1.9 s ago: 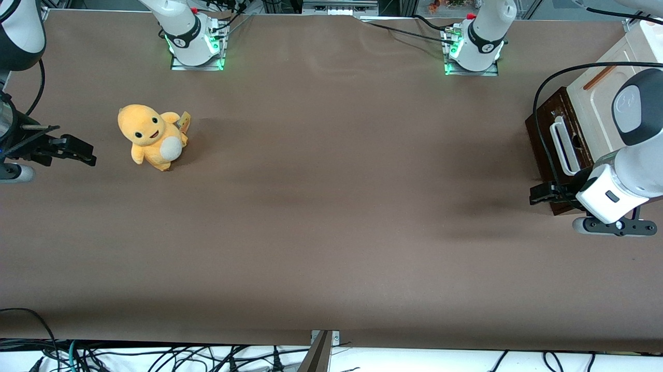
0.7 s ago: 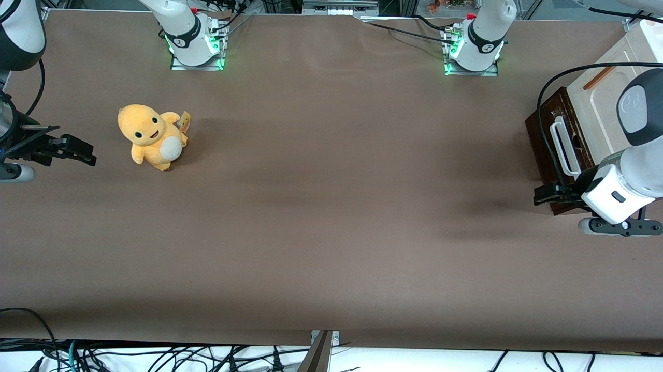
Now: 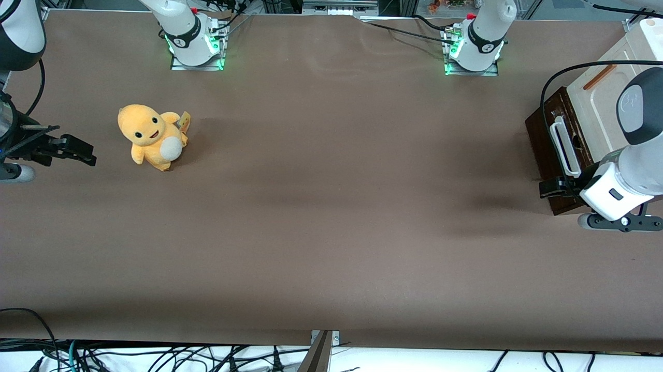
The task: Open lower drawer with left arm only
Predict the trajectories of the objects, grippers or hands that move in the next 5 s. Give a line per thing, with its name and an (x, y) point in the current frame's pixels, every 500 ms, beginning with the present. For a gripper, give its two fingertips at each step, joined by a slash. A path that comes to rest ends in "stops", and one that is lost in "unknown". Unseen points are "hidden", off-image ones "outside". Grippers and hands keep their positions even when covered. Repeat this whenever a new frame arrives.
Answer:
gripper: (542, 194)/(582, 196) (541, 183)/(582, 185) (546, 185)/(588, 182) (524, 178)/(564, 176) (523, 172)/(560, 167) (523, 164)/(555, 157) (527, 158)/(554, 150) (531, 157)/(556, 148) (535, 157)/(558, 147) (543, 160)/(565, 149) (549, 161)/(570, 150)

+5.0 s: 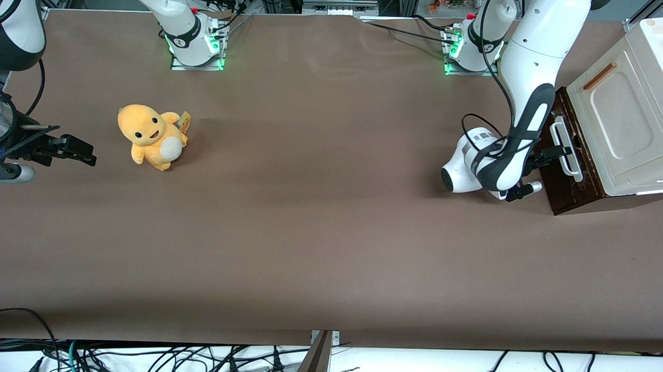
dark wooden drawer with white handle: (586, 149) (586, 149) (586, 149) (586, 149) (586, 149) (586, 149) (584, 149) (580, 149) (575, 149) (570, 149) (568, 149)
gripper: (549, 161)/(570, 150) (551, 162)/(572, 150) (555, 162)/(573, 152) (562, 160)/(573, 153) (566, 158)/(570, 156) (566, 158)/(570, 156) (564, 158)/(568, 156) (560, 159)/(564, 157) (553, 159)/(557, 157) (547, 159)/(551, 157) (543, 159)/(547, 157)

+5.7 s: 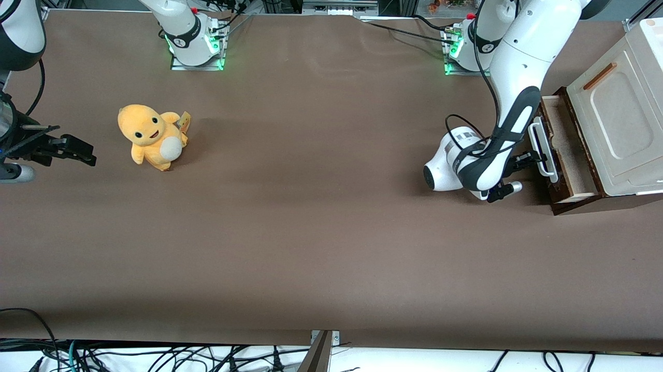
gripper: (542, 159)/(546, 157) (538, 159)/(542, 157) (538, 159)/(542, 157) (536, 159)/(540, 157) (534, 159)/(538, 157) (521, 161)/(535, 153) (512, 165)/(528, 155) (497, 170)/(522, 157) (487, 178)/(518, 166) (499, 183)/(535, 173) (525, 186)/(566, 180)

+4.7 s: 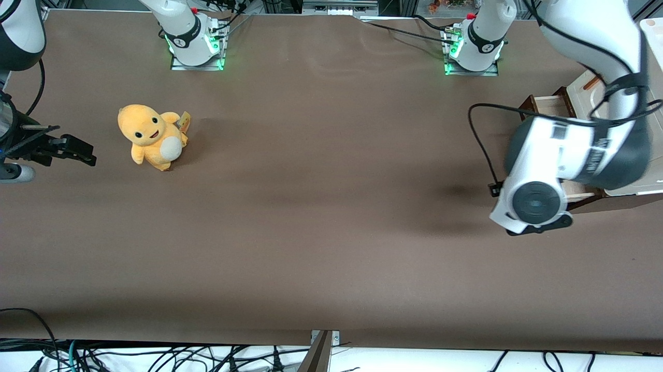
gripper: (503, 184)/(541, 175) (528, 188)/(570, 182) (539, 195)/(578, 189) (528, 205)/(565, 200) (535, 208)/(573, 208) (536, 214)/(573, 213) (538, 220)/(575, 220) stops

